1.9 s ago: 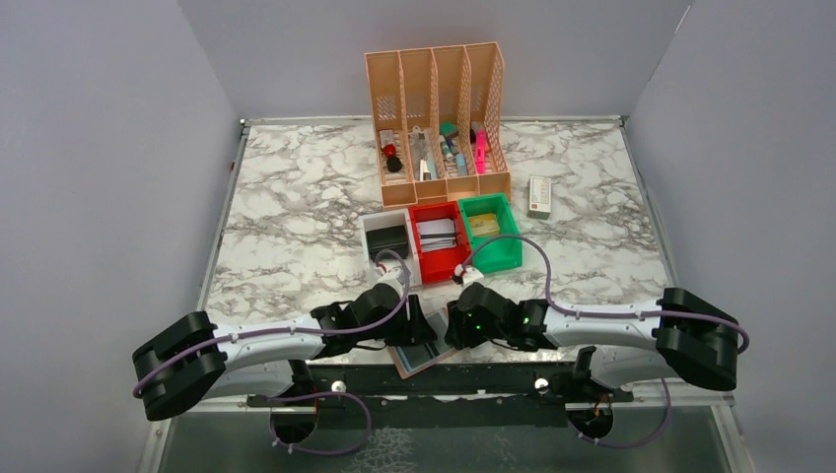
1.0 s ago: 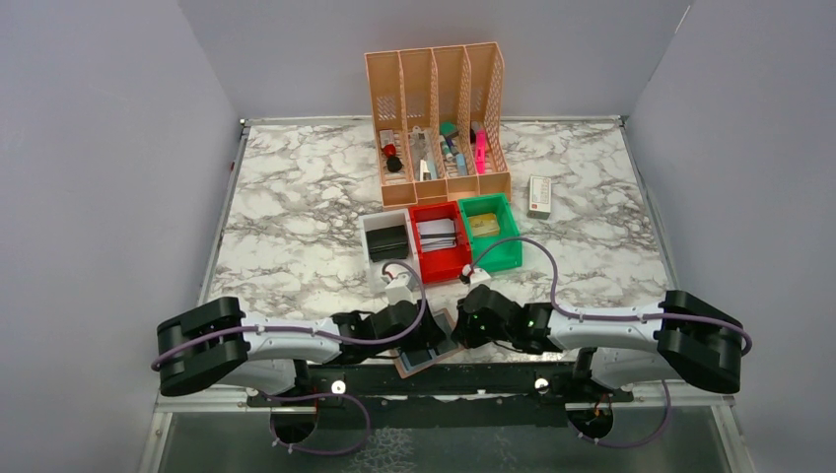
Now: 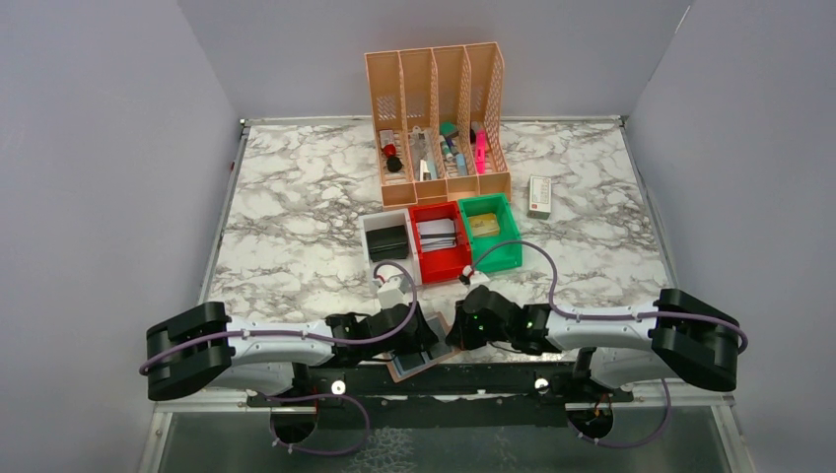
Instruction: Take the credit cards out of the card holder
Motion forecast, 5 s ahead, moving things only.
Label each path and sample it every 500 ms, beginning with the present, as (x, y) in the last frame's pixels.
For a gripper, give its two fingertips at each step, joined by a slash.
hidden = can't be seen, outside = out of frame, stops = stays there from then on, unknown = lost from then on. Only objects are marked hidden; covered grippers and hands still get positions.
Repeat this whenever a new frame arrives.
robot's left gripper: (422, 341)/(436, 339) (425, 339)/(426, 339) (429, 335)/(429, 335) (419, 337)/(419, 337) (418, 335)/(431, 334) (426, 336)/(438, 335) (431, 336)/(434, 335) (429, 342)/(436, 341) (426, 348)/(430, 348) stops

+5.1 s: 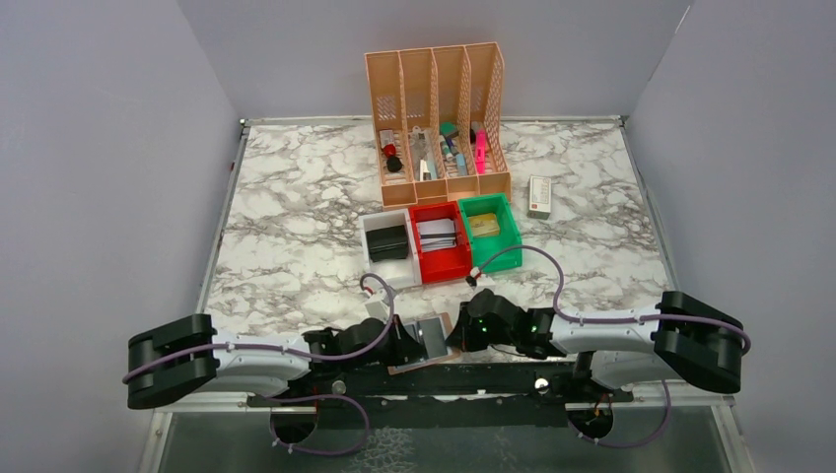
black credit card: (432, 337) (428, 338) (427, 337) (425, 337) (422, 336) (419, 336) (417, 335) (414, 327) (406, 311) (413, 305) (430, 303)
robot's left gripper: (425, 349)/(425, 349) (416, 348)/(416, 348) (417, 347)/(417, 347) (423, 345)/(423, 345) (421, 344)/(421, 344) (417, 345)/(417, 345) (415, 345)/(420, 345) (416, 340)/(416, 340) (403, 320)/(403, 320) (400, 294)/(400, 294) (425, 312)/(425, 312)
robot's right gripper: (448, 341)/(448, 341) (449, 340)/(449, 340) (451, 335)/(451, 335) (438, 343)/(442, 341) (439, 342)/(447, 340) (429, 339)/(438, 337) (425, 343)/(433, 341) (426, 342)/(433, 341) (440, 330)/(449, 328) (436, 311)/(453, 308) (434, 303)/(445, 301)

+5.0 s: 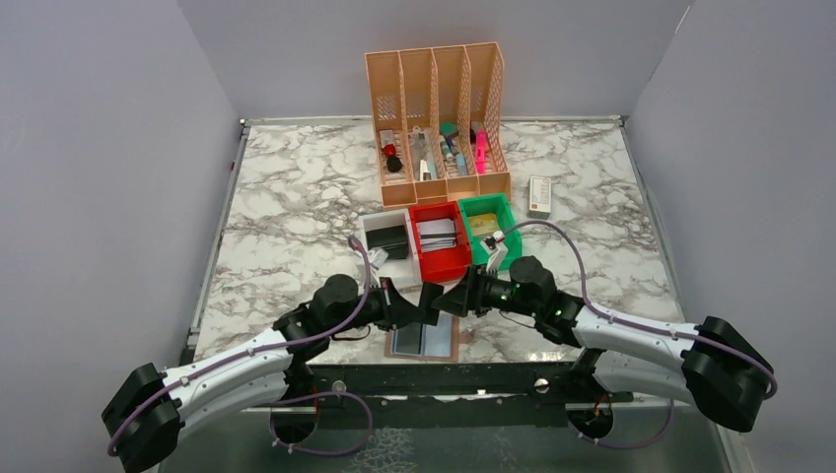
black credit card: (430, 303) (434, 301) (435, 300) (436, 285) hidden hidden hidden hidden hidden (388, 243) (388, 243)
robot's left gripper: (425, 312)/(425, 312) (429, 310)/(429, 310) (427, 309)/(428, 310) (389, 288)/(415, 288) (309, 257)/(347, 247) (292, 255)/(330, 242) (296, 257)/(334, 246) (297, 256)/(335, 245) (299, 255)/(337, 245) (304, 256)/(341, 247) (341, 259)/(366, 257)
robot's right gripper: (434, 303)/(445, 301) (437, 306)/(439, 305) (441, 307)/(441, 307) (443, 295)/(443, 295) (433, 258)/(433, 258) (398, 248)/(398, 248) (398, 238)/(398, 238) (393, 241)/(394, 238) (387, 249)/(392, 241) (408, 283)/(420, 274) (423, 332)/(434, 330)

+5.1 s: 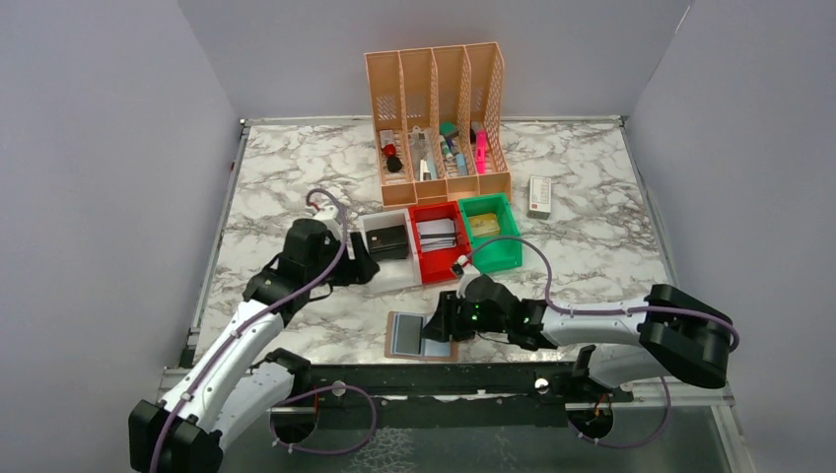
black credit card: (408, 335) (408, 335) (410, 335) (413, 335) (416, 335) (418, 335) (422, 334) (427, 333) (432, 333) stops
robot's left gripper: (354, 266)/(378, 266) (394, 319)/(407, 321) (400, 331)/(410, 332) stops
robot's right gripper: (421, 334)/(431, 332) (420, 337)/(428, 336) (420, 340)/(426, 339) (419, 339)/(424, 339) (422, 337)/(424, 337) (424, 338)/(427, 339) (428, 337)/(429, 337) (436, 334)/(436, 335) (438, 335)/(441, 335) (434, 332)/(435, 333) (440, 328)/(440, 328)

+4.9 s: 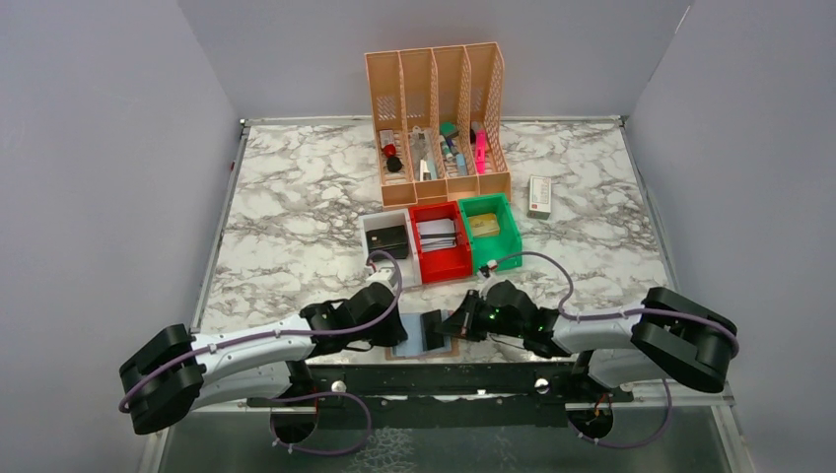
black credit card: (432, 331) (446, 321) (452, 314) (453, 314) (449, 305) (432, 275) (412, 236) (394, 235) (384, 244) hidden hidden
robot's left gripper: (405, 335)/(407, 335) (401, 335)/(408, 335) (391, 308)/(418, 312) (342, 273)/(378, 271) (324, 266)/(363, 265) (323, 266)/(363, 265) (320, 266)/(361, 264) (319, 265)/(359, 263) (315, 264)/(356, 260) stops
robot's right gripper: (437, 328)/(437, 328) (452, 321)/(452, 321) (458, 312)/(458, 312) (459, 313)/(459, 313) (457, 310)/(457, 310) (436, 276)/(436, 276) (418, 237)/(418, 237) (391, 221)/(391, 221) (394, 230)/(394, 230) (391, 236)/(391, 235) (391, 243)/(392, 240)

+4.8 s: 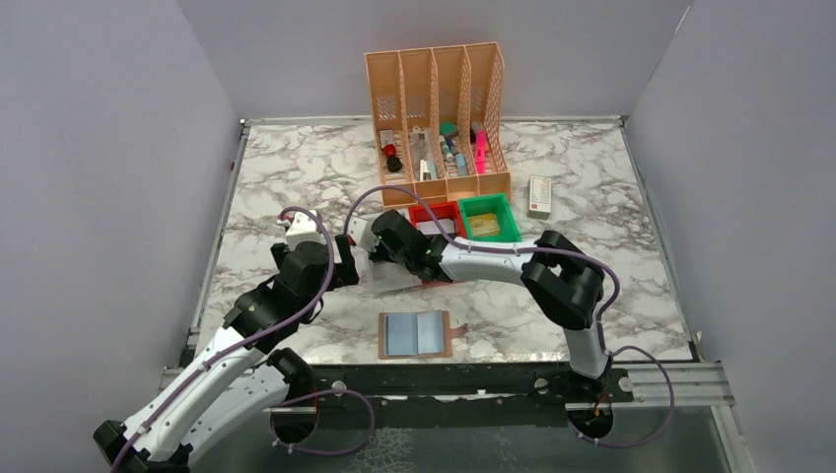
robot's right gripper: (390, 241)/(391, 238) (393, 247)/(396, 239) (400, 243)/(409, 232) (402, 322)/(415, 313) (385, 339)/(411, 324) (386, 344)/(412, 329) (400, 340)/(410, 335) (418, 336)/(424, 334) (438, 328)/(452, 326) (429, 324)/(446, 319) (397, 341)/(417, 331)

